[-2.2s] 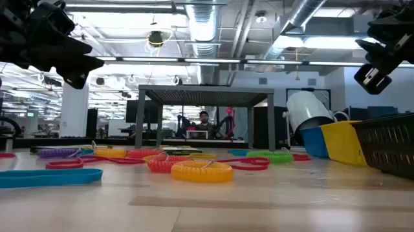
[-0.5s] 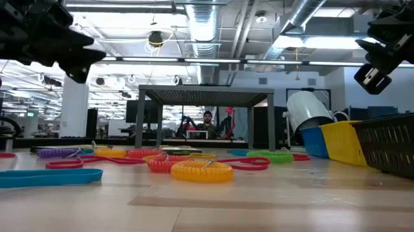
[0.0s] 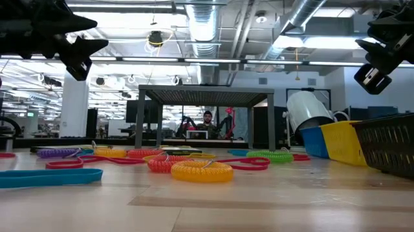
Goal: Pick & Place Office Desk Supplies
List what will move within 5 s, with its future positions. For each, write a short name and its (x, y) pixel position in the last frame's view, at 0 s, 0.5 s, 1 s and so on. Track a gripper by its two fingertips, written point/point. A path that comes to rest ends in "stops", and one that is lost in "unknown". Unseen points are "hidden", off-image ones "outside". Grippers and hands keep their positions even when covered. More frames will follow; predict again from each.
green coil keychain: (270, 156) (270, 156) (270, 156) (270, 156) (270, 156) (270, 156) (270, 156) (274, 142) (278, 125) (314, 83) (339, 98)
robot's left gripper: (109, 45)/(99, 28) (123, 41)/(120, 23) (132, 8)/outside outside (118, 7)/outside (113, 11)/outside (109, 17)/(102, 2) (109, 17)/(102, 3) (109, 17)/(102, 3) (109, 17)/(103, 3) (113, 12)/outside
robot's right gripper: (368, 27)/(357, 43) (349, 15)/(340, 29) outside outside/(302, 2) (277, 50)/(275, 57) (273, 112)/(273, 114) (274, 157)/(273, 152) (271, 165)/(271, 163) (282, 139)/(283, 139) (316, 66)/(316, 66) (342, 109)/(342, 109)

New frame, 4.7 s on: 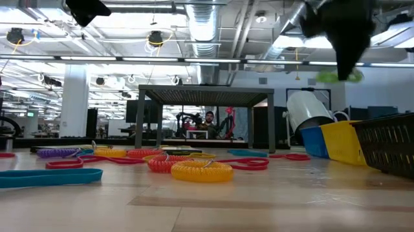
green coil keychain: (339, 76) (339, 113) hidden hidden hidden hidden hidden hidden hidden hidden hidden
red rubber band: (290, 157) (290, 157) (290, 157) (290, 157) (290, 157) (290, 157) (290, 157) (290, 157) (290, 157) (295, 132) (300, 108)
robot's right gripper: (341, 84)/(341, 84) (339, 117)/(339, 117) (342, 134)/(342, 134) (335, 126)/(339, 125) (323, 104)/(329, 106) (289, 73)/(287, 76) (298, 133)/(290, 131) (280, 152)/(276, 147) (291, 163)/(286, 158) (290, 160)/(289, 160) (283, 117)/(283, 117)

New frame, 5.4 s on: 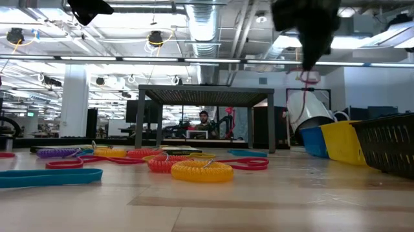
red rubber band: (303, 89) (360, 92) (374, 113) hidden hidden hidden hidden hidden hidden hidden hidden
yellow Crayola crayon box: (70, 149) (70, 149) (70, 149) (70, 149) (70, 149) (70, 149) (70, 149) (70, 149) (70, 149) (66, 149) (61, 149)
robot's left gripper: (114, 13)/outside (120, 7)/outside (133, 19)/(129, 4) (138, 23)/(135, 10) (137, 30)/(134, 19) (115, 57)/(105, 53) (114, 93)/(104, 92) (97, 120)/(85, 119) (102, 137)/(90, 139) (101, 144)/(87, 145) (92, 145)/(84, 144)
robot's right gripper: (307, 69)/(307, 69) (370, 67)/(370, 67) (383, 109)/(383, 109) (378, 113)/(377, 114) (386, 111)/(385, 116) (383, 110)/(382, 114) (382, 107)/(382, 112) (365, 49)/(367, 58) (357, 23)/(359, 35) (355, 20)/(357, 32) (354, 16)/(356, 30)

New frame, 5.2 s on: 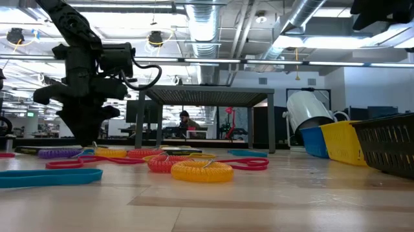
yellow Crayola crayon box: (59, 150) (64, 145) (68, 141) (76, 134) (96, 103) (133, 41) (160, 24) (169, 14) (163, 63) (147, 143) (144, 149)
robot's left gripper: (91, 145)/(86, 144) (89, 145)/(89, 145) (72, 146)/(72, 146) (90, 108)/(90, 108) (98, 73)/(98, 73) (124, 14)/(124, 14) outside outside outside outside outside
robot's right gripper: (353, 14)/(355, 28) (351, 10)/(354, 25) (334, 1)/(337, 16) (310, 3)/(315, 17) (270, 7)/(279, 24) outside/(222, 23) outside/(188, 6) outside/(186, 13) outside/(184, 11) outside outside

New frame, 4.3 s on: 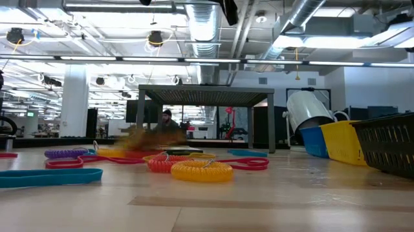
yellow Crayola crayon box: (150, 140) (144, 149) (144, 149) (144, 149) (144, 149) (144, 150) (144, 150) (144, 151) (143, 151) (142, 146) (142, 122)
robot's left gripper: outside outside (143, 13)/(143, 13) (134, 74)/(131, 68) (133, 121)/(124, 109) (136, 137)/(126, 124) (141, 137)/(133, 123) (142, 137)/(134, 124) (134, 153)/(124, 141) (125, 146)/(124, 144) (123, 112)/(122, 111)
robot's right gripper: outside outside outside/(182, 1) (208, 19)/(211, 34) (210, 11)/(213, 25) outside/(214, 14) outside/(214, 13) outside/(214, 13) outside/(213, 9) stops

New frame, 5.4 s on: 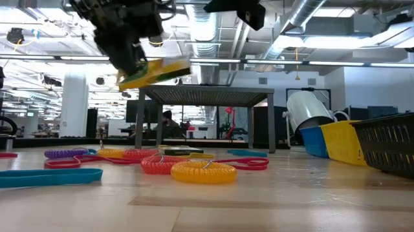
yellow Crayola crayon box: (154, 72) (166, 46) (174, 26) (179, 15) (176, 8) (173, 1) hidden (349, 3) (390, 39) (402, 83) (411, 110)
robot's left gripper: (133, 74)/(133, 74) (144, 49)/(144, 48) (154, 35)/(153, 35) (165, 24)/(165, 23) (166, 19)/(166, 17) (168, 8)/outside outside outside outside stops
robot's right gripper: outside/(205, 12) (188, 8)/(197, 27) (186, 13)/(194, 30) (183, 6)/(188, 19) (183, 6)/(184, 9) outside outside outside outside outside outside

